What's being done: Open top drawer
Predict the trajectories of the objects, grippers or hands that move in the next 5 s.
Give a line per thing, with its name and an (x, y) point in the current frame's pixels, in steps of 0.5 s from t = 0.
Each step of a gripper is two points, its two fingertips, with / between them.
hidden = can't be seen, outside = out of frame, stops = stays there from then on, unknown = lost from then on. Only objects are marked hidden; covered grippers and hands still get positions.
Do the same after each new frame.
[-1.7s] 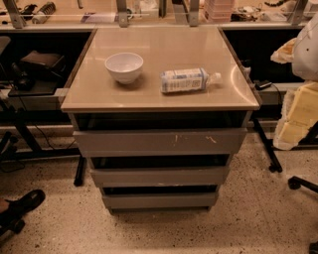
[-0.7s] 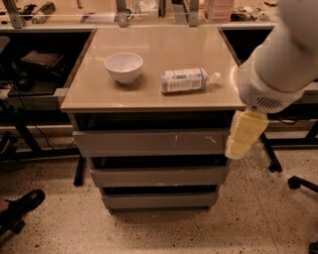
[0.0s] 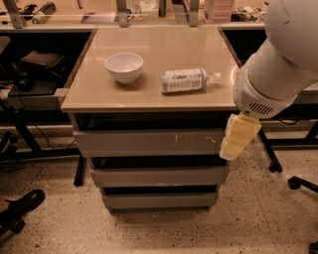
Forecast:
robot gripper: (238, 78)/(227, 158) (233, 101)/(217, 173) (219, 118)/(199, 184) (212, 119)/(190, 181) (206, 121)/(184, 179) (200, 122)/(179, 179) (200, 123)/(179, 177) (207, 121)/(185, 171) (208, 117)/(186, 163) (204, 115)/(183, 159) (205, 116)/(186, 156)

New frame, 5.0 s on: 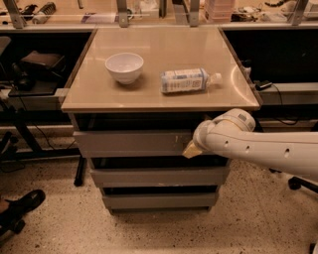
grey drawer: (160, 135) (160, 136) (160, 137) (160, 138) (160, 138) (160, 140) (160, 141) (160, 143) (161, 144) (161, 147) (161, 149)
robot gripper: (205, 116)/(186, 156) (204, 121)/(187, 154) (203, 127)/(189, 152) (202, 130)/(189, 153) (202, 130)/(189, 153) (201, 132)/(189, 155) (198, 136)/(189, 158) (196, 139)/(189, 160) (196, 142)/(190, 162) (197, 146)/(191, 167) (198, 150)/(192, 171)

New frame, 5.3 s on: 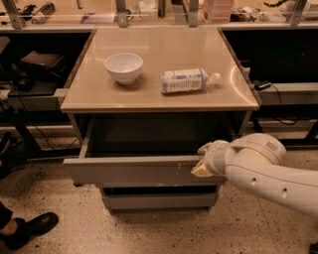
grey drawer: (161, 149) (161, 150) (162, 151) (162, 152) (162, 153) (162, 154) (162, 155) (162, 157) (162, 158) (162, 159) (162, 161)
robot gripper: (198, 151)/(192, 173) (199, 154)/(193, 175) (200, 154)/(193, 175) (200, 156)/(194, 177) (201, 158)/(195, 179) (203, 160)/(196, 182) (204, 162)/(196, 184) (205, 165)/(197, 186) (206, 167)/(198, 189) (207, 170)/(199, 190) (208, 174)/(201, 190)

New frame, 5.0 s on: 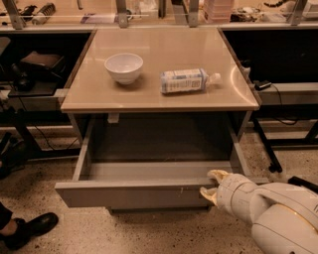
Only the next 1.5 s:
robot gripper: (208, 174)/(201, 190) (212, 204)/(209, 211) outside outside

